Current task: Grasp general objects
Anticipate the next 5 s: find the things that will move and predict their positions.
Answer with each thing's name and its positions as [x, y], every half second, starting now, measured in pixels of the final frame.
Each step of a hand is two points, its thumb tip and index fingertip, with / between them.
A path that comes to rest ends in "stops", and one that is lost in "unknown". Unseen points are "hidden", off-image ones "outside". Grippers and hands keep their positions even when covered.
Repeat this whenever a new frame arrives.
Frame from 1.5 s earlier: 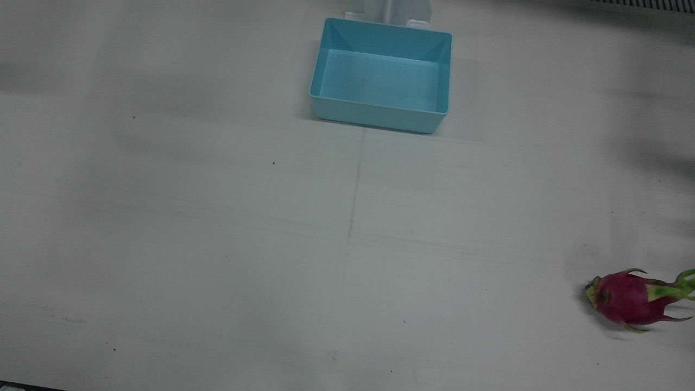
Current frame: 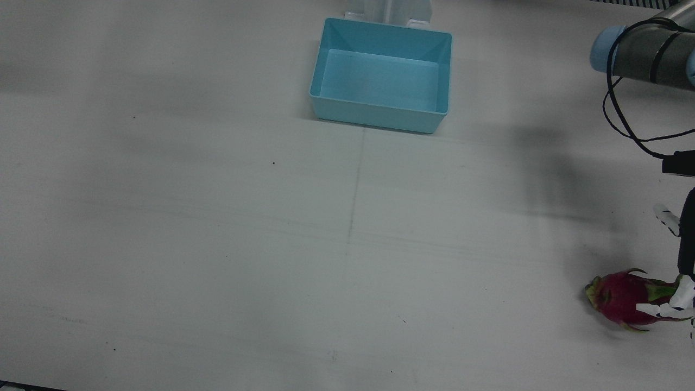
pink dragon fruit: [633, 299] [633, 299] [633, 299] [634, 299] [634, 299] [635, 300] [638, 298] [643, 296] [636, 291] [619, 285] [572, 230]
five-fingered robot hand: [658, 209]/[637, 307] [638, 213]/[618, 310] [631, 229]/[608, 322] [628, 237]/[607, 326] [626, 239]/[608, 324] [624, 240]/[609, 322] [623, 245]/[612, 315] [623, 251]/[618, 305] [622, 250]/[616, 292] [619, 243]/[609, 277] [576, 190]/[561, 215]

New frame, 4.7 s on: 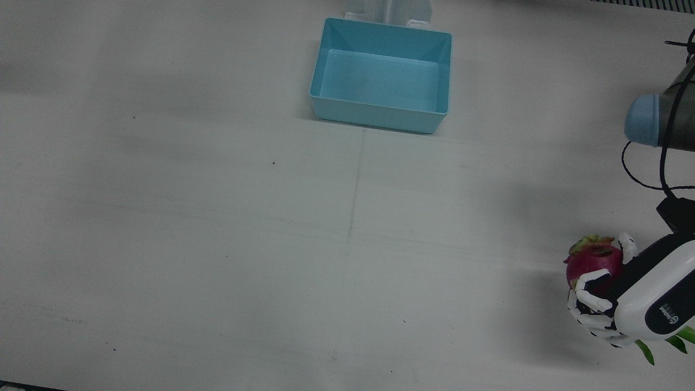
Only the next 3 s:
pink dragon fruit: [614, 282] [549, 201] [484, 120] [419, 39] [407, 17] [405, 35] [405, 63]
five-fingered robot hand: [618, 240]/[606, 272] [554, 162]/[537, 184] [489, 84]/[468, 97] [425, 6]/[399, 10] [414, 1]/[387, 1] [415, 1]/[377, 3] [419, 2]/[368, 6]

